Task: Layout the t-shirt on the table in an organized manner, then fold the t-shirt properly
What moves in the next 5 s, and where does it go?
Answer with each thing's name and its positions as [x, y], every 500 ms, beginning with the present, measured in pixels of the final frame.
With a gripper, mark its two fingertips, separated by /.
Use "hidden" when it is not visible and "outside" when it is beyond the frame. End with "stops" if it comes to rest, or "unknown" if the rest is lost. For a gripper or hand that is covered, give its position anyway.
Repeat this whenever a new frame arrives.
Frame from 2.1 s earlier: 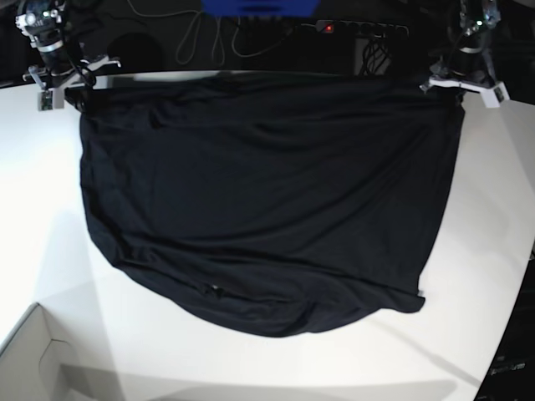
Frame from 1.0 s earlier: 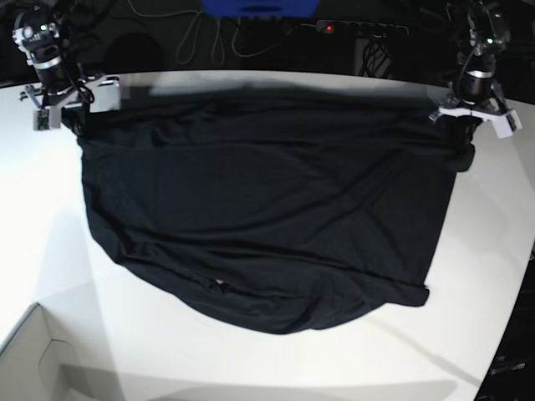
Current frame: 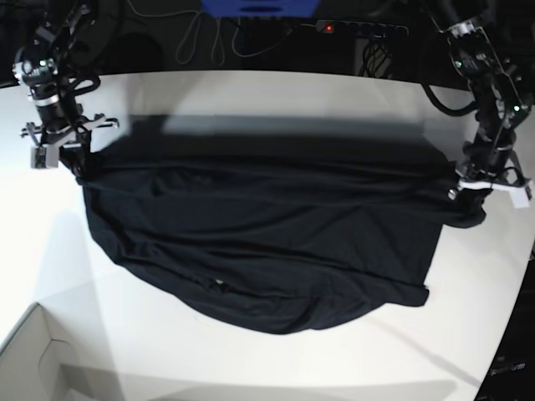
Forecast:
black t-shirt: [271, 228] [269, 225] [269, 201] [269, 198] [268, 195] stops
robot's left gripper: [468, 209]/[466, 211] [464, 200]/[462, 201] [458, 146]/[455, 147] [451, 139]/[449, 141] [445, 139]/[443, 141] [446, 136]/[443, 137] stops
robot's right gripper: [80, 173]/[78, 173] [75, 160]/[73, 160] [77, 113]/[75, 113] [90, 98]/[84, 98] [87, 107]/[62, 105] [120, 98]/[94, 99] [204, 92]/[177, 103] [205, 95]/[178, 105] [214, 98]/[188, 109] [201, 103]/[199, 103] [190, 102]/[188, 103]

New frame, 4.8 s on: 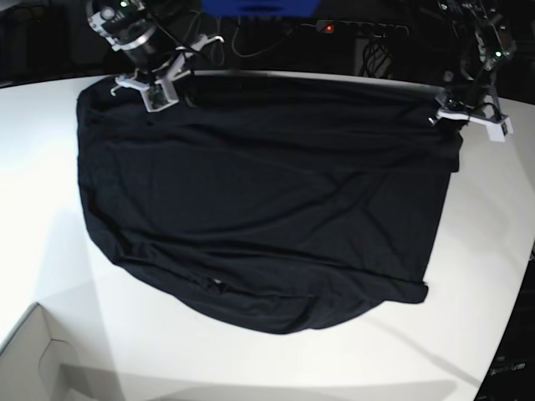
black t-shirt: [267, 192] [267, 191] [267, 190] [268, 196] [263, 208] [260, 209] stops
robot's left gripper: [446, 134]/[444, 135] [446, 134]/[444, 135] [465, 135]/[463, 136] [469, 159]/[467, 160] [452, 181]/[450, 183] [435, 212]/[433, 213] [427, 212]/[424, 214] [438, 211]/[426, 219] [465, 190]/[438, 208] [457, 180]/[428, 205] [420, 189]/[415, 192]
robot's right gripper: [194, 103]/[192, 104] [174, 83]/[172, 84] [177, 68]/[175, 69] [173, 118]/[170, 119] [178, 145]/[176, 146] [156, 159]/[155, 159] [154, 163]/[152, 164] [158, 153]/[149, 155] [144, 151]/[116, 155] [142, 113]/[110, 118] [115, 97]/[84, 98]

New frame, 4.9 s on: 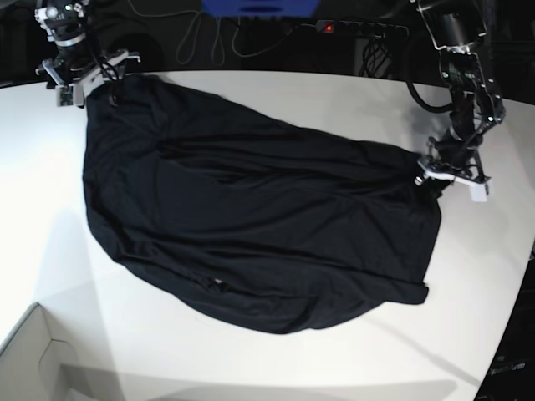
black t-shirt: [254, 210] [262, 204] [271, 199] [276, 195] [276, 195] [276, 195] [277, 197] [279, 202] [282, 201] stops
robot's left gripper: [428, 189]/[418, 195] [447, 173]/[446, 174] [457, 166]/[456, 167] [457, 167]/[456, 168] [457, 167]/[456, 168] [457, 164]/[456, 165] [457, 164]/[456, 165] [458, 164]/[456, 165] [464, 162]/[463, 163] stops
robot's right gripper: [114, 101]/[82, 103] [121, 88]/[91, 89] [118, 93]/[87, 94] [170, 110]/[138, 117] [205, 131]/[174, 140] [208, 139]/[179, 148] [195, 148]/[193, 148] [188, 182]/[186, 182] [193, 182]/[191, 183] [166, 171]/[137, 179] [111, 122]/[83, 124]

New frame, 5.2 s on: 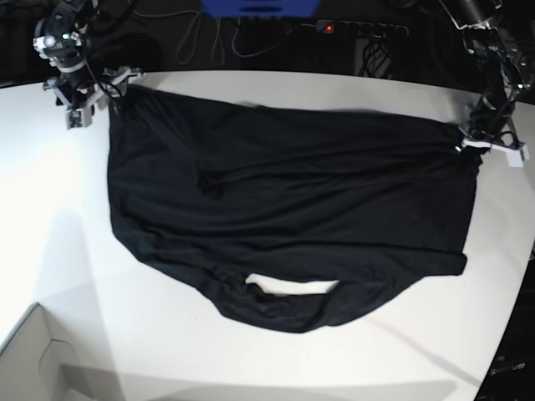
black t-shirt: [283, 198] [291, 191] [299, 185] [307, 178] stops
robot's left gripper: [466, 162]/[464, 163] [476, 158]/[475, 159] [484, 150]/[482, 150] [494, 133]/[492, 134] [486, 129]/[484, 131] [500, 139]/[484, 149] [526, 171]/[512, 184] [502, 218]/[488, 233] [483, 226]/[467, 239] [475, 231]/[474, 231] [487, 244]/[486, 245]
robot's right gripper: [119, 109]/[92, 111] [116, 109]/[108, 109] [105, 90]/[103, 90] [104, 88]/[103, 89] [106, 87]/[101, 88] [107, 96]/[91, 98] [92, 124]/[71, 125] [89, 135]/[68, 135] [88, 134]/[67, 134] [86, 140]/[65, 140] [120, 199]/[94, 201]

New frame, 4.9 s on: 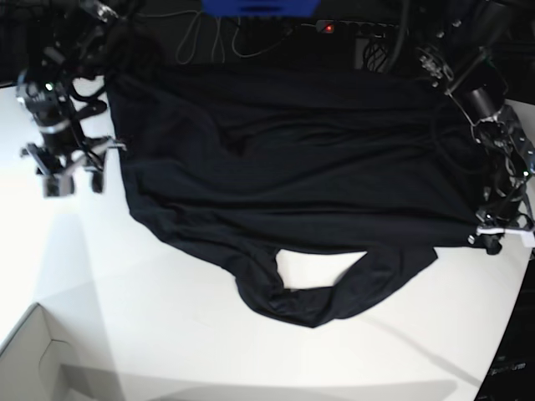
black t-shirt: [306, 176] [307, 176] [307, 175] [307, 172] [307, 169] [307, 158] [308, 148] [305, 141] [303, 137] [303, 140] [298, 154]
robot's left gripper: [487, 244]/[486, 245] [486, 239]/[485, 240] [485, 235]/[484, 236] [480, 238]/[480, 238] [493, 240]/[492, 240] [498, 217]/[497, 218] [513, 189]/[512, 189] [507, 158]/[507, 159] [503, 140]/[503, 141] [493, 131]/[493, 132] [487, 145]/[486, 146]
robot's right gripper: [96, 187]/[72, 187] [172, 238]/[148, 243] [181, 243]/[158, 246] [169, 222]/[167, 223] [142, 237]/[140, 237] [138, 191]/[137, 191] [119, 167]/[117, 168] [141, 121]/[139, 122] [145, 112]/[143, 113] [158, 112]/[157, 112] [145, 146]/[144, 146]

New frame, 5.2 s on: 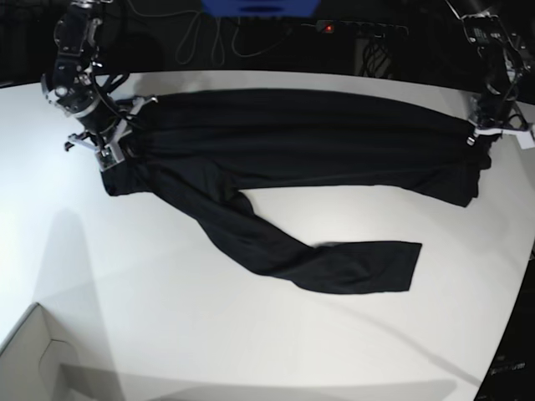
black t-shirt: [295, 162] [293, 156] [293, 155] [293, 155] [293, 155] [293, 155] [293, 155] [292, 151] [289, 145] stops
robot's left gripper: [476, 150]/[476, 151] [477, 143]/[468, 153] [481, 149]/[467, 161] [486, 157]/[471, 168] [490, 156]/[468, 171] [490, 153]/[467, 168] [490, 151]/[467, 166] [490, 150]/[467, 165] [491, 154]/[467, 169] [491, 154]/[468, 169] [498, 175]/[474, 190]
robot's right gripper: [131, 152]/[130, 152] [126, 139]/[102, 149] [140, 168]/[112, 178] [232, 209]/[207, 226] [277, 216]/[258, 235] [281, 218]/[263, 236] [277, 220]/[266, 230] [275, 237]/[274, 239] [311, 196]/[310, 197] [323, 148]/[322, 150] [331, 108]/[324, 120]

